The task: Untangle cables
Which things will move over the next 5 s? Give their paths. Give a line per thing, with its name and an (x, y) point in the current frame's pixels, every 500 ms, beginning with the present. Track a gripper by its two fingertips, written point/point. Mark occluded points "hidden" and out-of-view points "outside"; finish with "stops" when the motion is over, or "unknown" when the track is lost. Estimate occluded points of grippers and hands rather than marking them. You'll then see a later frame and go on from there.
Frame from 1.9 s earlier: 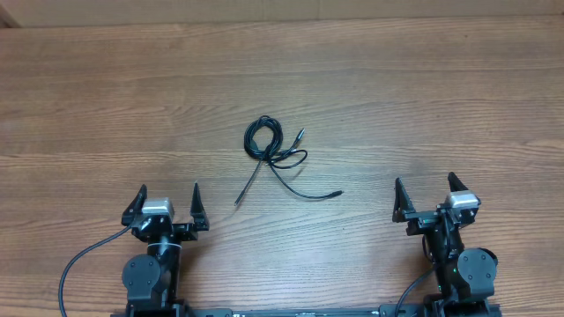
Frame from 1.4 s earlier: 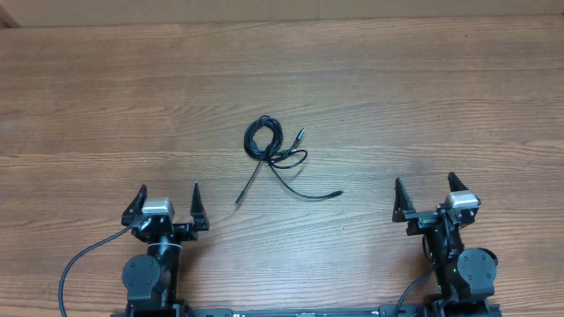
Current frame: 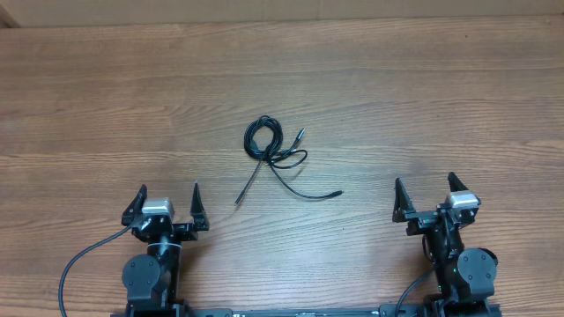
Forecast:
robot's left gripper: (148, 186)/(195, 185) (148, 186)/(195, 185) (148, 186)/(195, 185) (148, 186)/(195, 185) (150, 185)/(197, 185) (179, 183)/(224, 197) (187, 160)/(230, 173) (202, 157)/(237, 148) (223, 161)/(250, 147) (230, 139)/(267, 131) (229, 140)/(259, 139)

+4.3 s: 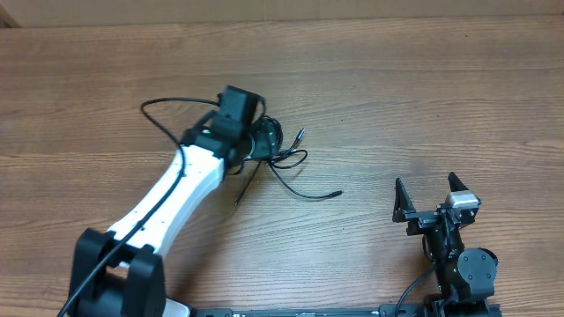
tangled black cables: (274, 154) (274, 154) (274, 154) (268, 167) (284, 187) (302, 192) (302, 188) (302, 188) (295, 200) (288, 172) (270, 152)
robot's left gripper: (237, 146)/(270, 138) (225, 137)/(263, 132) (233, 142)/(256, 142) (244, 155)/(245, 155) (258, 198)/(275, 184) (274, 206)/(309, 187) (243, 150)/(282, 154) (252, 172)/(277, 176) (264, 184)/(264, 184) (262, 149)/(262, 149) (241, 125)/(241, 125)

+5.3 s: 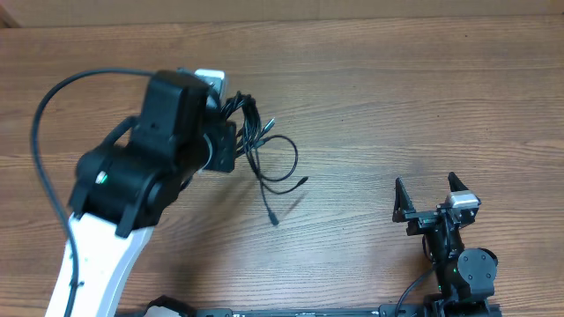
tangled black cables: (257, 143) (250, 160) (274, 175) (305, 177) (317, 167) (283, 147) (275, 137) (287, 137) (285, 141) (296, 145) (314, 142)
robot's left gripper: (224, 133)/(224, 133) (214, 148)/(215, 148) (248, 164)/(249, 164) (287, 164)/(287, 164) (304, 152)/(305, 153) (256, 122)/(256, 122) (256, 117)/(257, 117) (273, 122)/(274, 122) (264, 126)/(264, 126) (283, 138)/(283, 139) (297, 157)/(297, 157)
robot's right gripper: (400, 181)/(448, 175) (397, 181)/(443, 175) (363, 211)/(372, 203) (351, 227)/(359, 217) (341, 214)/(360, 224) (343, 191)/(376, 197) (325, 172)/(354, 167) (277, 188)/(288, 182) (286, 185)/(286, 185) (289, 182)/(289, 182) (308, 156)/(308, 156)

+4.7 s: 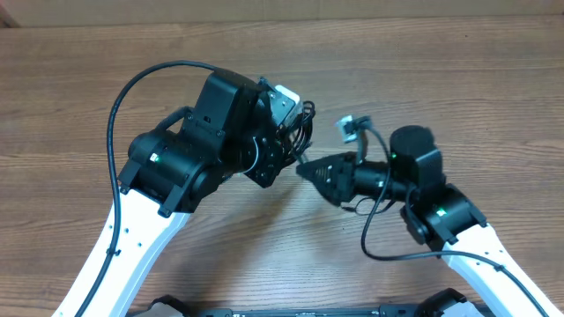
tangled black cables: (303, 145) (321, 139) (321, 133) (316, 141) (300, 153) (291, 160) (291, 160) (291, 159) (293, 151) (303, 139) (307, 137)
robot's left gripper: (284, 147)/(284, 148) (306, 164)/(306, 164) (313, 169)/(313, 169) (300, 159)/(300, 159) (285, 149)/(285, 149) (283, 148)/(283, 148) (283, 148)/(283, 148) (283, 148)/(283, 149) (283, 149)/(284, 150) (262, 139)/(296, 173) (267, 135)/(308, 161)
robot's right gripper: (301, 169)/(301, 169) (309, 150)/(309, 150) (308, 131)/(310, 132) (306, 146)/(320, 155) (311, 164)/(331, 179) (319, 157)/(346, 171) (320, 140)/(336, 168) (304, 130)/(314, 160) (302, 133)/(302, 133) (314, 116)/(314, 116) (315, 116)/(315, 116)

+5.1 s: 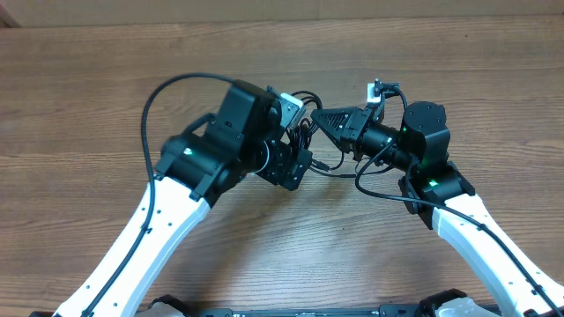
tangled black cables: (308, 137) (310, 139) (291, 152) (285, 163) (289, 164) (292, 153) (285, 141) (273, 132) (273, 135) (261, 131) (281, 141)
robot's left gripper: (268, 140)/(310, 162) (286, 160)/(287, 160) (265, 160)/(265, 160) (256, 163)/(256, 163) (266, 163)/(266, 163) (276, 136)/(276, 136) (251, 116)/(252, 116) (230, 118)/(230, 118) (239, 124)/(239, 124) (231, 130)/(231, 129) (258, 129)/(258, 128)
robot's right gripper: (315, 116)/(315, 116) (317, 122)/(317, 122) (345, 170)/(345, 170) (348, 174)/(360, 185) (324, 150)/(341, 158) (306, 179)/(321, 184) (333, 187)/(351, 192) (359, 174)/(386, 187) (334, 160)/(359, 174) (295, 168)/(329, 181) (294, 160)/(327, 177)

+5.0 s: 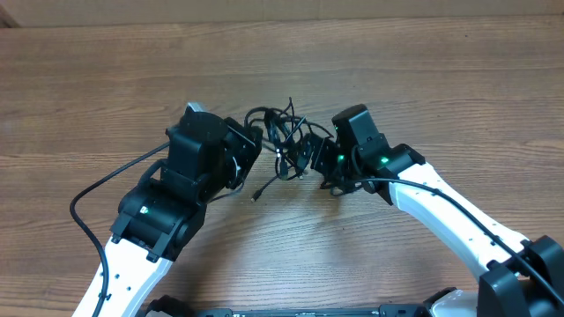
tangled black cables: (281, 141) (271, 141) (274, 153) (277, 164) (271, 169) (270, 167) (269, 166) (270, 165) (275, 161) (277, 164) (280, 162)
robot's left gripper: (258, 129)/(258, 128) (234, 115)/(234, 115) (254, 141)/(255, 141) (250, 160)/(250, 160) (255, 158)/(255, 158) (263, 150)/(263, 150) (247, 147)/(248, 147) (254, 149)/(254, 149) (259, 142)/(260, 143) (263, 140)/(263, 140) (264, 139)/(264, 139)
robot's right gripper: (294, 160)/(327, 177) (332, 189)/(372, 202) (330, 171)/(371, 177) (310, 186)/(344, 170) (293, 173)/(319, 146) (292, 172)/(316, 143) (298, 163)/(323, 126) (291, 159)/(313, 122) (289, 177)/(304, 146) (290, 166)/(290, 166) (293, 163)/(293, 163)

